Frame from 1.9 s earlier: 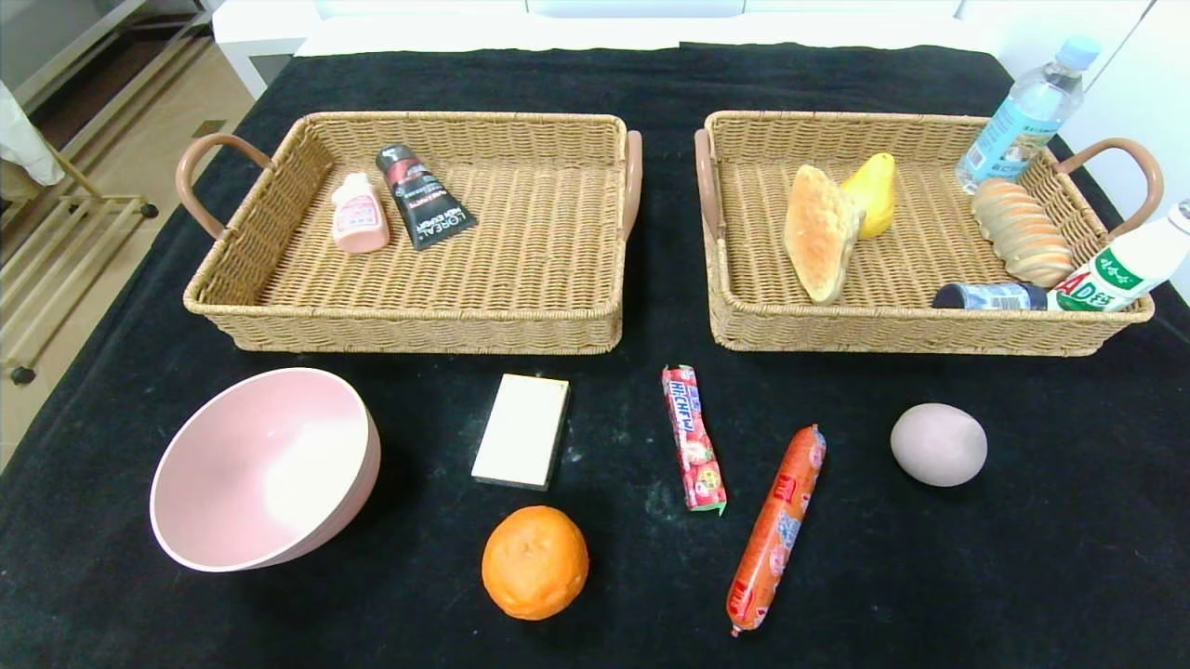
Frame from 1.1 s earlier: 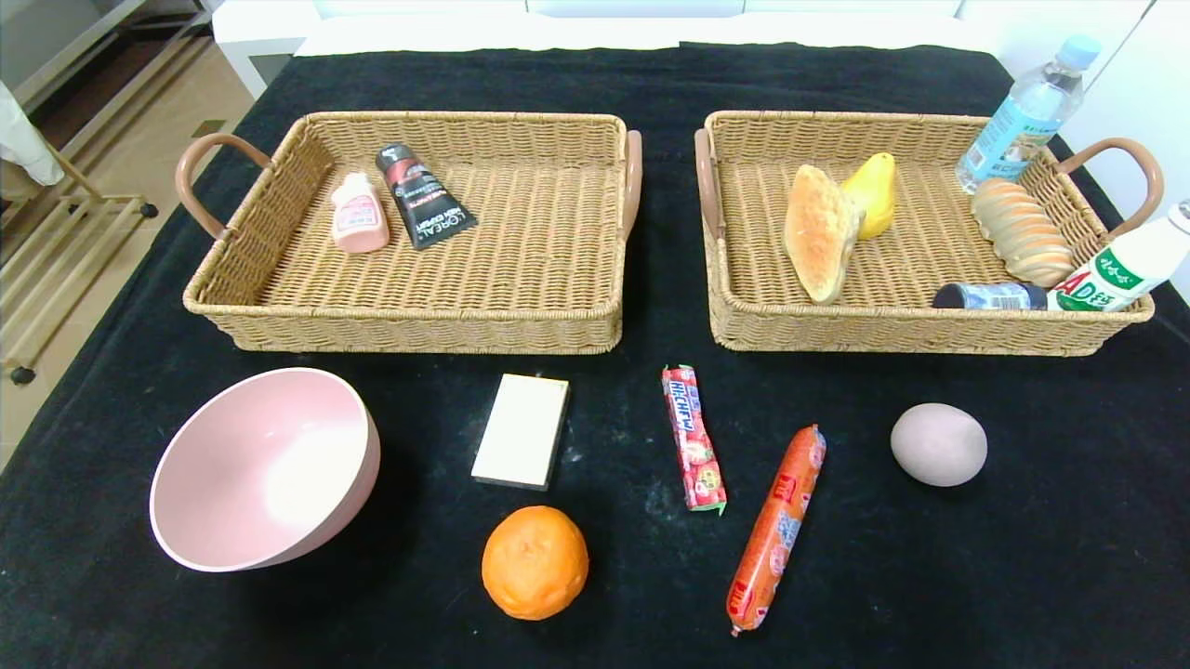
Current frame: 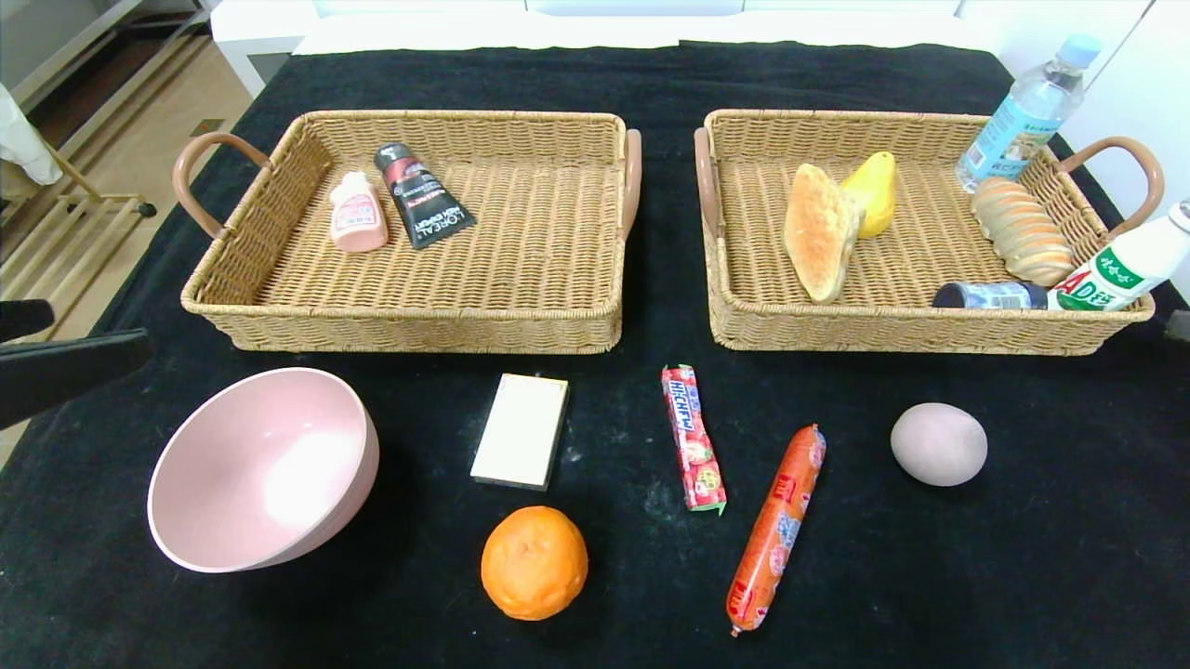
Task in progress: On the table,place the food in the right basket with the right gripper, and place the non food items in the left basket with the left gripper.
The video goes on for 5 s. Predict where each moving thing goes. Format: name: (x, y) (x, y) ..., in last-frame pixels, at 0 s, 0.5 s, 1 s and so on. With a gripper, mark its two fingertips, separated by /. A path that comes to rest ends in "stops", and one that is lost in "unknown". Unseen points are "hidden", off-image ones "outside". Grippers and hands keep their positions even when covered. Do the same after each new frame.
robot's left gripper: (65, 308)/(161, 345) (255, 284)/(342, 322) (337, 316)/(422, 383) (342, 307)/(428, 386) stops
robot's right gripper: (1181, 337)/outside (1053, 347)/(1154, 349) (993, 365)/(1089, 364) (984, 368)/(1079, 365) (951, 384)/(1048, 379) (926, 423)/(1026, 417) (890, 448)/(986, 441) (880, 454)/(975, 447) (888, 457)/(964, 451) (923, 452)/(931, 452) (924, 451)/(932, 451)

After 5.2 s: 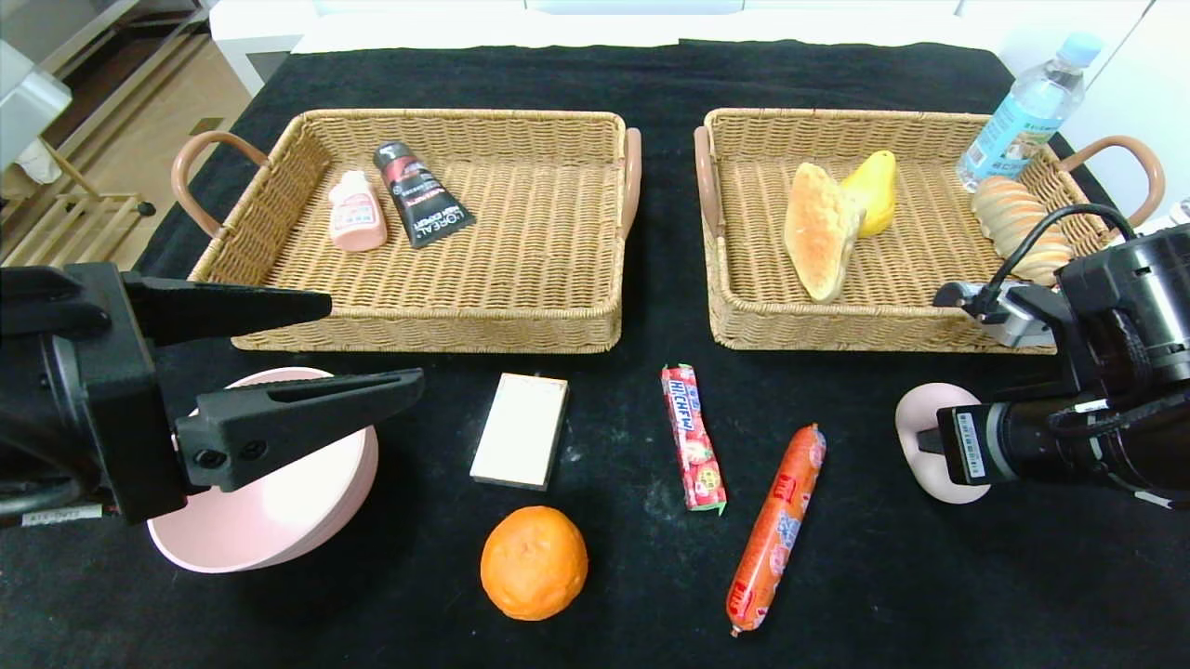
pale purple soft ball: (945, 442) (962, 411) (992, 329) (1007, 256) (1000, 212) (984, 197) (967, 199) (947, 215) (928, 238) stops
robot's right gripper: (926, 449)/(933, 449) (943, 421)/(951, 421) (975, 339)/(984, 339) (989, 263)/(998, 263) (980, 223)/(989, 223) (966, 205)/(974, 206) (950, 205)/(958, 205) (924, 205)/(977, 210) (913, 203)/(990, 211) (909, 203)/(995, 211) (914, 192)/(1006, 201)

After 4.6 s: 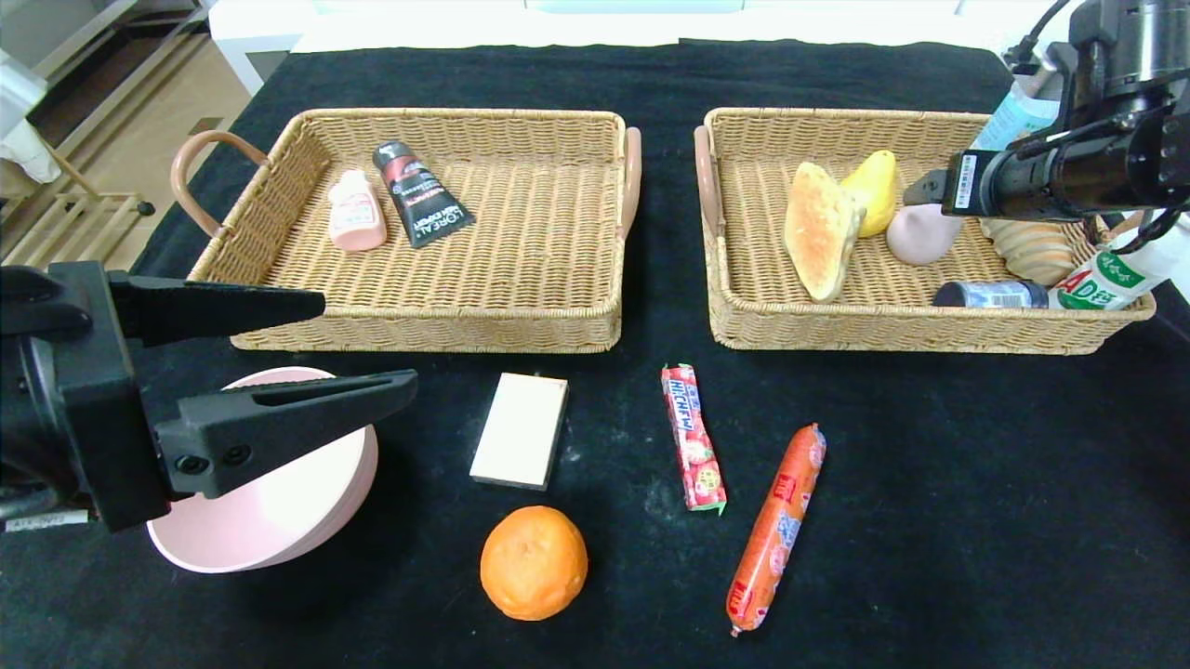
robot's right gripper: (910, 203)/(997, 211) (916, 189)/(1010, 198) (916, 184)/(1022, 193) (893, 247)/(1006, 269) (853, 321)/(973, 348) (807, 395)/(933, 420) (772, 446)/(895, 471) (761, 482)/(882, 508) (752, 503)/(872, 527) (748, 509)/(868, 531) (763, 518)/(844, 532)

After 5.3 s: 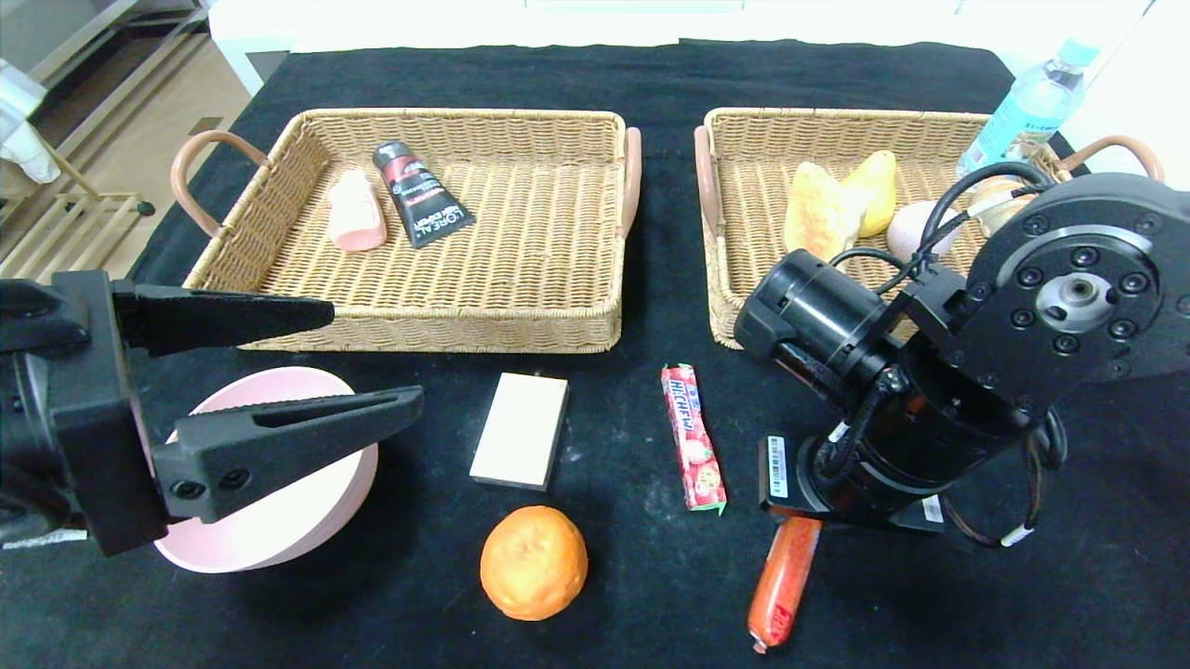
orange wrapped sausage: (794, 543) (797, 543) (800, 544) (816, 525) (844, 453) (896, 334) (949, 224) (1012, 173) (1056, 143) (1033, 178) (982, 227)
robot's right gripper: (787, 525)/(818, 530) (787, 525)/(818, 530) (789, 526)/(819, 531) (806, 504)/(837, 506) (834, 422)/(866, 425) (880, 299)/(909, 304) (940, 206)/(967, 210) (1012, 139)/(1040, 144) (1043, 149)/(1071, 152) (1023, 169)/(1070, 173) (1002, 169)/(1086, 177)

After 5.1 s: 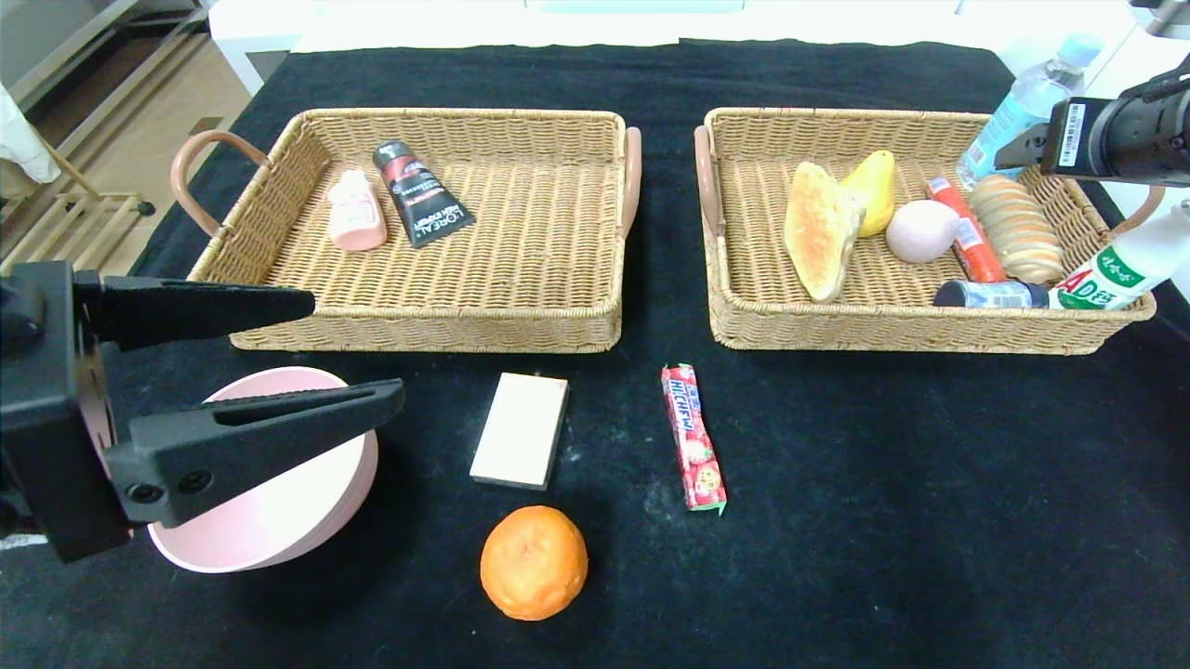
robot's right gripper: (999, 170)/(1088, 178) (991, 170)/(1091, 179) (957, 175)/(1056, 184) (895, 203)/(1001, 202) (788, 285)/(895, 267) (706, 386)/(812, 355) (659, 442)/(758, 406) (646, 453)/(743, 416) (642, 455)/(738, 419) (674, 446)/(707, 434) (683, 443)/(699, 437)

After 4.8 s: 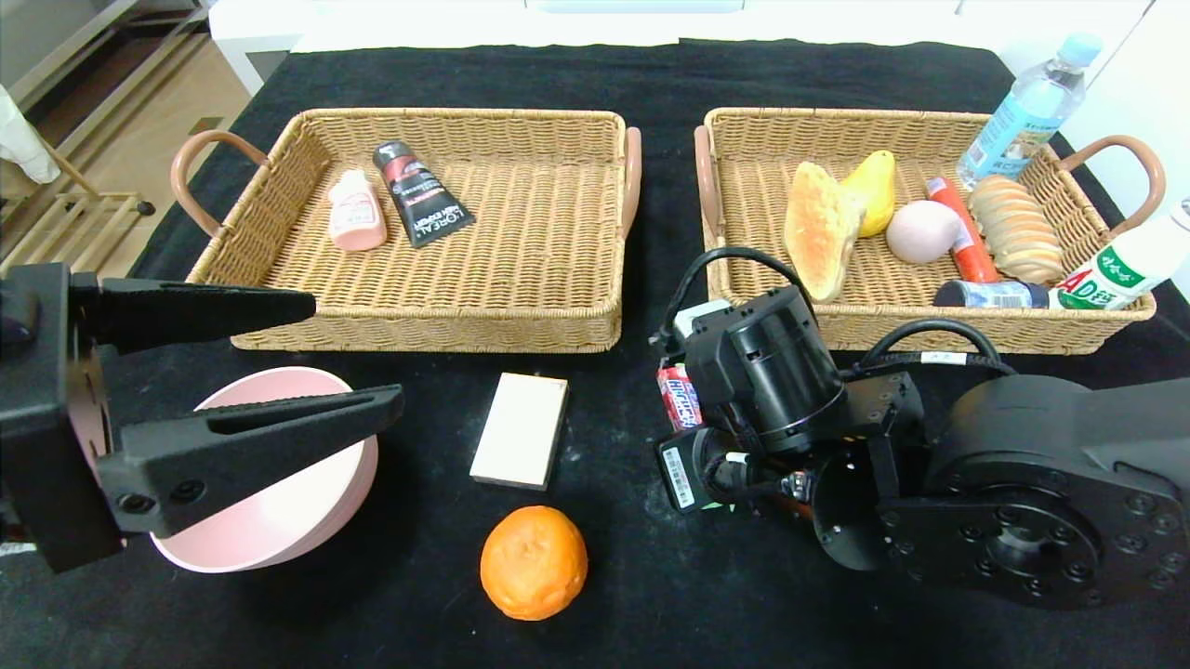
pink Hi-Chew candy pack: (694, 439) (695, 439) (697, 413) (710, 348) (762, 277) (844, 211) (919, 167) (945, 184) (952, 199) (929, 224) (894, 237)
robot's right gripper: (683, 443)/(699, 437) (683, 443)/(699, 437) (680, 422)/(697, 416) (691, 345)/(709, 341) (742, 279)/(760, 276) (835, 210)/(852, 208) (907, 176)/(924, 176) (942, 188)/(958, 188) (938, 211)/(953, 211) (921, 213)/(969, 213) (910, 212)/(986, 213)

